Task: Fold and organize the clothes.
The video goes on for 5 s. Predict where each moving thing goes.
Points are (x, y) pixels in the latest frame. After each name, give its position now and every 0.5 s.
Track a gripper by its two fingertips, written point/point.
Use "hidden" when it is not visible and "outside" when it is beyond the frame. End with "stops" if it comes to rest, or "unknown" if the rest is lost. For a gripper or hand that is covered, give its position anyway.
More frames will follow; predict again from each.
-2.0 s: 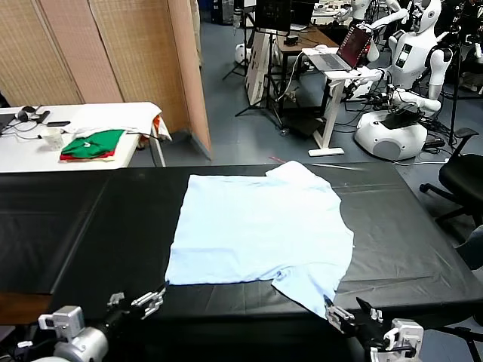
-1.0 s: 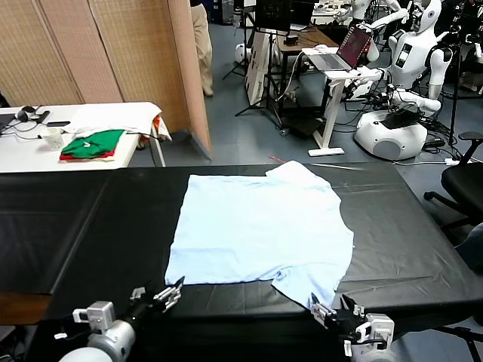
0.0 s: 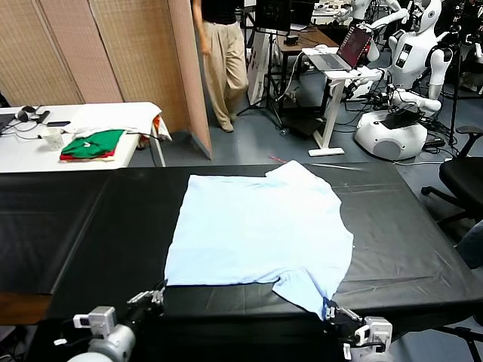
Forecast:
light blue T-shirt: (266, 235) (257, 250) (256, 233) (254, 226) (254, 225) (254, 225) (254, 225) (254, 226) (250, 235) (245, 244) (242, 250)
robot's left gripper: (166, 284)/(169, 283) (151, 291)/(154, 290) (157, 249)/(159, 249) (166, 232)/(169, 232) (171, 228)/(184, 229) (157, 248)/(185, 250) (162, 259)/(184, 260) (172, 261)/(174, 261) (152, 262)/(155, 263) (134, 287)/(153, 291) (123, 279)/(157, 281)
robot's right gripper: (325, 304)/(322, 304) (321, 272)/(318, 272) (315, 233)/(313, 233) (314, 227)/(311, 227) (318, 237)/(299, 240) (350, 255)/(320, 259) (344, 257)/(321, 261) (335, 265)/(332, 265) (333, 284)/(330, 285) (338, 286)/(315, 293) (340, 240)/(309, 248)

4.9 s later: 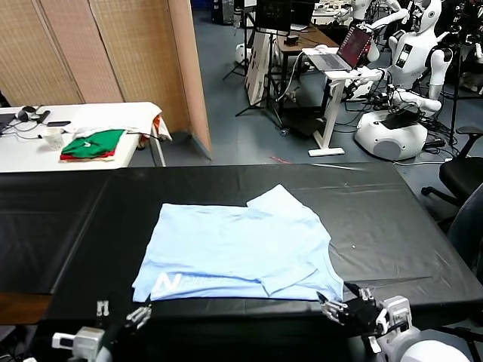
light blue T-shirt: (242, 250) (242, 250) (242, 250) (242, 250) (242, 250) (242, 250) (242, 250) (242, 250) (242, 255) (242, 259) (241, 264)
robot's left gripper: (122, 287)/(156, 291) (141, 237)/(171, 237) (153, 203)/(179, 205) (155, 200)/(180, 201) (159, 204)/(179, 204) (171, 204)/(174, 204) (166, 198)/(168, 198) (154, 212)/(157, 212) (159, 234)/(162, 234) (157, 253)/(160, 254) (142, 252)/(165, 256)
robot's right gripper: (339, 255)/(308, 264) (337, 200)/(309, 205) (320, 191)/(295, 195) (309, 190)/(285, 195) (301, 195)/(283, 198) (293, 192)/(291, 193) (297, 182)/(295, 183) (313, 200)/(310, 201) (314, 239)/(311, 240) (311, 251)/(309, 252) (323, 240)/(296, 249)

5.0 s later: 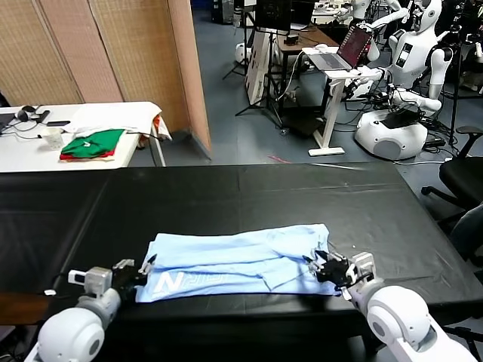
light blue T-shirt: (241, 264) (241, 264) (241, 264) (242, 260) (243, 257) (244, 256) (244, 256) (244, 256) (245, 256) (237, 256) (203, 255)
robot's left gripper: (142, 252)/(165, 256) (143, 237)/(171, 238) (149, 236)/(175, 236) (165, 235)/(168, 235) (163, 226)/(165, 226) (145, 225)/(169, 225) (137, 244)/(164, 241) (142, 255)/(170, 252) (156, 255)/(165, 255) (160, 253)/(163, 253) (105, 242)/(108, 243)
robot's right gripper: (323, 240)/(296, 249) (332, 219)/(304, 221) (333, 228)/(308, 227) (323, 224)/(320, 224) (320, 224)/(314, 224) (335, 216)/(308, 216) (338, 209)/(309, 210) (335, 208)/(307, 210) (332, 208)/(303, 209) (333, 207)/(304, 209) (332, 211)/(303, 212)

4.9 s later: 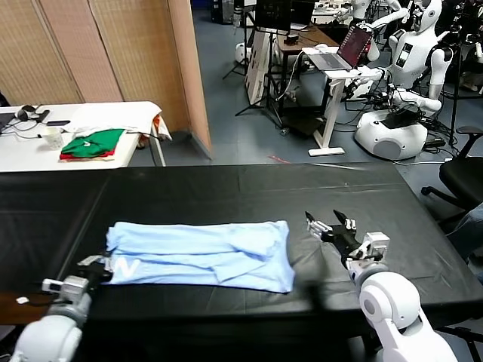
light blue T-shirt: (202, 255) (210, 255) (218, 254) (226, 254) (228, 255) (228, 256) (228, 256) (228, 256) (228, 256) (228, 256) (183, 247)
robot's left gripper: (115, 245)/(119, 246) (136, 239)/(140, 240) (213, 238)/(216, 238) (245, 238)/(249, 239) (256, 242)/(260, 242) (258, 241)/(285, 244) (201, 228)/(228, 234) (179, 239)/(203, 237) (182, 248)/(203, 243) (194, 248)/(196, 247) (153, 231)/(157, 232)
robot's right gripper: (331, 210)/(302, 212) (336, 218)/(306, 219) (339, 231)/(309, 231) (336, 233)/(306, 233) (335, 233)/(305, 233) (322, 233)/(293, 237) (312, 233)/(284, 238) (314, 234)/(285, 239) stops

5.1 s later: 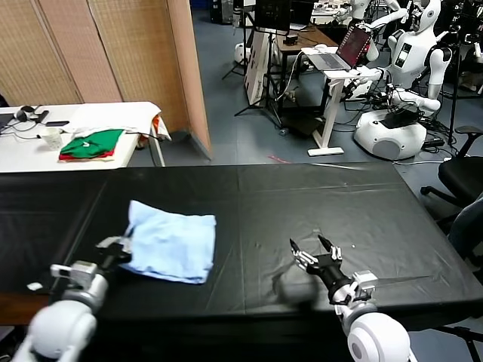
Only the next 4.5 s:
light blue T-shirt: (170, 244) (129, 233) (146, 243) (191, 253) (200, 258) (215, 256) (244, 244) stops
robot's left gripper: (141, 227)/(145, 228) (74, 198)/(79, 199) (173, 234)/(177, 234) (222, 238)/(239, 241) (188, 214)/(219, 220) (176, 220)/(207, 225) (174, 227)/(205, 231) (175, 236)/(205, 240) (166, 253)/(198, 257) (161, 280)/(194, 284)
robot's right gripper: (315, 235)/(286, 239) (312, 237)/(283, 240) (316, 238)/(287, 241) (297, 246)/(270, 249) (257, 260)/(231, 262) (239, 263)/(236, 264) (275, 227)/(271, 228) (314, 229)/(287, 236) (349, 246)/(316, 248) (363, 280)/(325, 282)

